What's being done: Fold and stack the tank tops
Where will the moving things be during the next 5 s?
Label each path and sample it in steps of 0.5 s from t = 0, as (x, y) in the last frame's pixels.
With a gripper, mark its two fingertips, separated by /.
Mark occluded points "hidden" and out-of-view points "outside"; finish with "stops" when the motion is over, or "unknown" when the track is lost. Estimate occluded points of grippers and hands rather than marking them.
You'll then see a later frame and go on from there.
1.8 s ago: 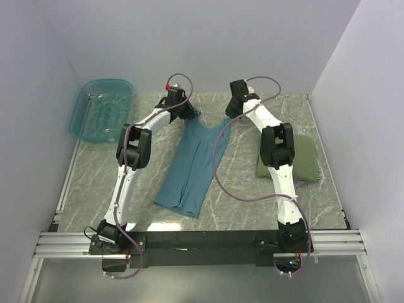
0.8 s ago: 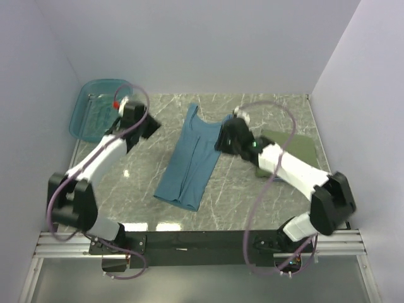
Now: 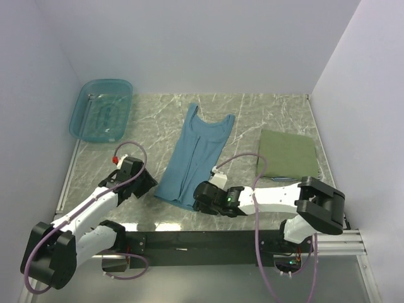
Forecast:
blue tank top: (193, 160) (193, 160) (196, 160) (201, 167) (204, 173) (205, 177) (206, 171) (206, 161) (206, 158) stops
robot's left gripper: (148, 189)/(156, 182) (154, 190)/(161, 185) (159, 192)/(164, 189) (171, 206)/(179, 203) (181, 218)/(188, 215) (182, 223)/(182, 223) (181, 220)/(181, 220) (190, 165)/(190, 165) (181, 150)/(191, 145) (174, 178)/(182, 174) (180, 182)/(185, 179)
robot's right gripper: (194, 205)/(202, 207) (192, 205)/(198, 207) (200, 210)/(200, 210) (220, 218)/(220, 218) (224, 220)/(224, 220) (226, 226)/(226, 226) (222, 218)/(222, 218) (225, 165)/(225, 165) (224, 150)/(232, 153) (225, 182)/(233, 185) (222, 184)/(226, 186)

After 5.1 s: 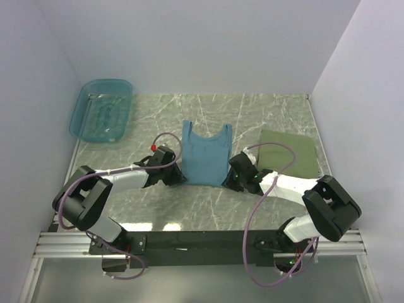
blue tank top: (206, 158) (208, 168) (206, 178) (207, 154) (208, 147) (208, 147) (208, 147) (209, 147) (217, 152) (233, 153) (244, 156)
robot's left gripper: (182, 181)/(185, 179) (185, 190)/(185, 190) (182, 191)/(182, 191) (188, 131)/(188, 131) (173, 132)/(180, 126) (174, 137)/(175, 136) (188, 137)/(189, 136) (194, 140)/(195, 139) (202, 149)/(203, 148) (219, 156)/(220, 156) (233, 153)/(234, 152)
robot's right gripper: (223, 184)/(225, 185) (220, 194)/(220, 194) (222, 195)/(222, 195) (231, 144)/(231, 144) (234, 144)/(244, 148) (230, 153)/(240, 158) (224, 154)/(235, 159) (225, 154)/(226, 155) (231, 151)/(231, 151) (242, 142)/(242, 142) (253, 142)/(253, 142)

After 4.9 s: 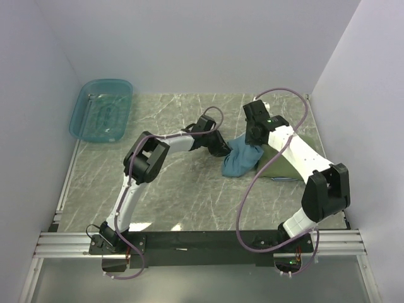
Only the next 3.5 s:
blue tank top: (242, 156) (253, 157) (266, 154) (272, 159) (272, 160) (272, 160) (272, 160) (281, 160)
robot's left gripper: (231, 154)/(232, 153) (246, 152)/(247, 151) (252, 153)/(254, 152) (248, 161)/(250, 159) (244, 156)/(246, 155) (241, 153)/(244, 152) (234, 148)/(238, 146) (194, 166)/(200, 165)
robot's right gripper: (252, 143)/(252, 143) (259, 139)/(259, 139) (282, 134)/(282, 134) (283, 160)/(299, 166) (282, 152)/(297, 160) (274, 170)/(287, 179) (268, 159)/(282, 168) (219, 172)/(235, 173)

